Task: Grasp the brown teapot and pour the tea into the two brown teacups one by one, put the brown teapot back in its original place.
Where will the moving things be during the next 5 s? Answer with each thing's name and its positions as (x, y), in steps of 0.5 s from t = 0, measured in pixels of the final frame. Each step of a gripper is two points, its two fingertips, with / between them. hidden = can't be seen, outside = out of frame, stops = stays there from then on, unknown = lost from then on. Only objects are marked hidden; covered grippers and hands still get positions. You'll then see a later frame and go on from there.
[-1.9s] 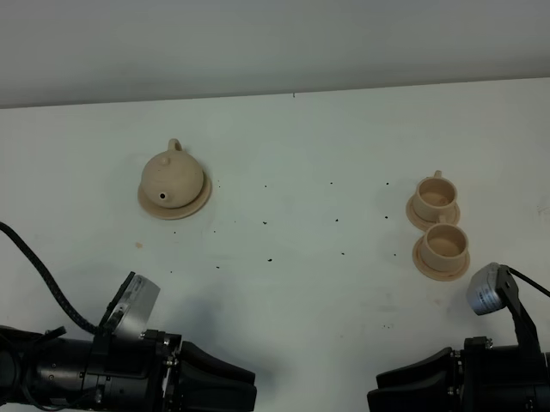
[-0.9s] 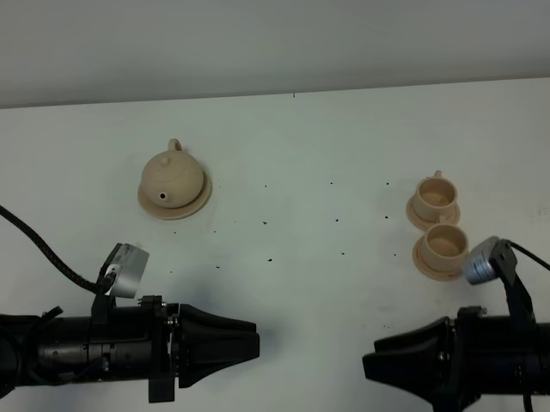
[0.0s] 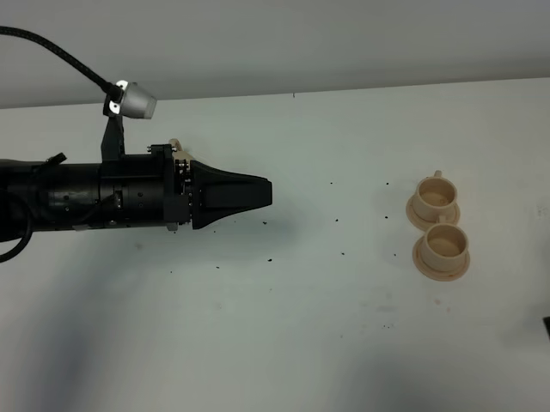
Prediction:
left gripper: (267, 188)/(272, 194) (269, 178)/(274, 183) (270, 168)/(275, 172) (266, 160)/(271, 162) (238, 156)/(247, 158) (209, 152)/(223, 154) (190, 143)/(207, 146) (193, 133)/(210, 136) (201, 137)/(217, 139) (189, 147)/(203, 150) (176, 141)/(188, 143)

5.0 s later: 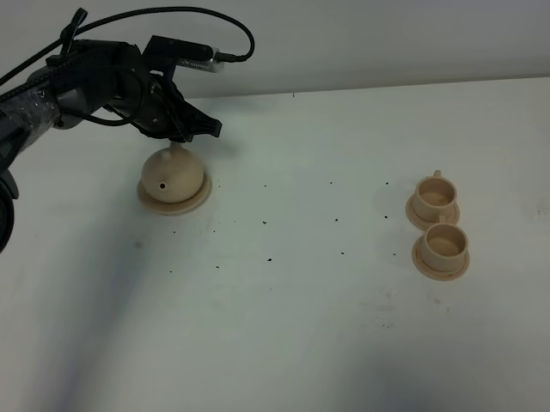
brown teapot: (173, 173) (171, 177) (166, 177) (161, 178) (155, 180) (151, 180) stops
left gripper: (175, 141)/(187, 142) (178, 139)/(190, 140) (168, 144)/(181, 146) (154, 148)/(169, 150) (133, 151)/(150, 152) (113, 157)/(129, 158) (96, 164)/(113, 166) (79, 172)/(96, 174) (83, 174)/(100, 175) (94, 174)/(111, 173) (102, 174)/(120, 172)

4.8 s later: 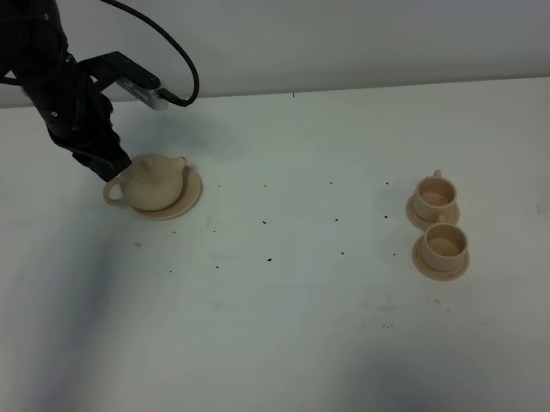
left gripper: (101, 174)/(119, 172) (104, 174)/(121, 174) (104, 174)/(120, 176) (100, 177)/(116, 178) (97, 179)/(112, 181) (98, 184)/(114, 187) (99, 179)/(114, 181) (100, 179)/(115, 182) (104, 183)/(119, 187) (110, 181)/(125, 186) (113, 181)/(126, 186)

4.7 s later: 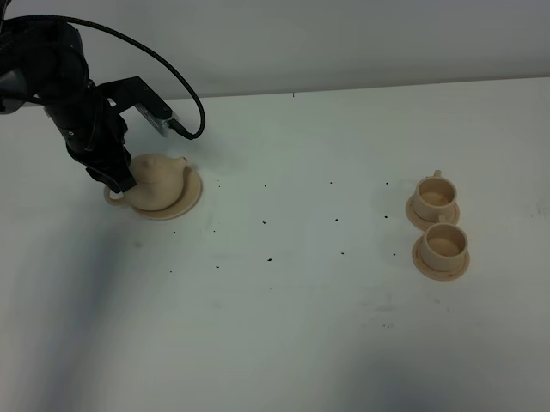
brown teapot: (151, 182) (150, 182) (150, 183) (150, 183) (150, 183) (151, 182) (151, 182) (154, 181) (156, 178) (163, 170) (187, 158)
left gripper: (112, 180)/(126, 185) (114, 182)/(125, 186) (118, 186)/(124, 190) (118, 187)/(124, 190) (119, 187)/(124, 190) (119, 186)/(124, 189) (119, 186)/(124, 189) (122, 185)/(127, 189) (123, 181)/(128, 184) (129, 174)/(135, 177) (153, 164)/(158, 167)

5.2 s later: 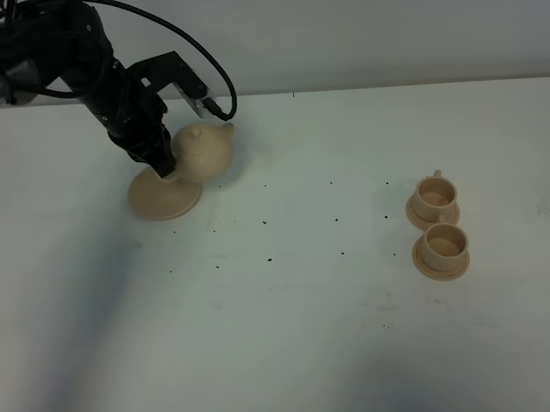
brown teapot: (200, 153) (265, 155) (322, 170) (358, 173) (366, 167) (373, 163) (382, 161) (380, 162) (379, 164) (378, 166) (386, 161)
left gripper: (166, 160)/(171, 163) (229, 160)/(234, 164) (286, 172)/(291, 175) (322, 174)/(328, 177) (332, 167)/(337, 170) (340, 161)/(345, 164) (348, 156)/(353, 160) (346, 154)/(351, 158) (346, 152)/(351, 156) (347, 151)/(351, 155) (357, 143)/(361, 147)

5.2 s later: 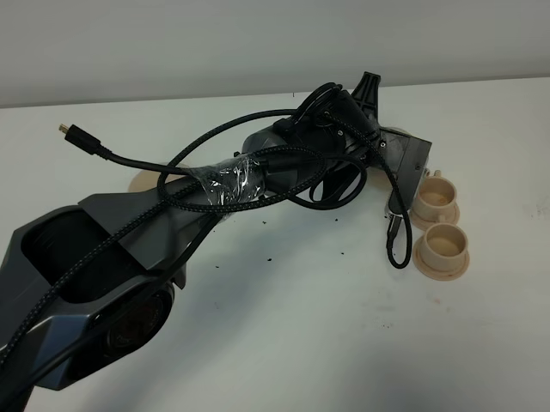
brown teapot: (389, 159) (396, 155) (402, 148) (406, 144) (406, 144) (404, 153) (406, 153) (412, 146) (413, 143) (415, 140) (416, 139)
left gripper: (360, 140)/(364, 144) (368, 134)/(372, 139) (375, 127)/(379, 131) (379, 122)/(383, 127) (380, 121)/(384, 125) (381, 129)/(384, 133) (384, 127)/(387, 132) (390, 121)/(394, 125) (392, 118)/(395, 123) (394, 115)/(397, 120) (394, 114)/(398, 118)

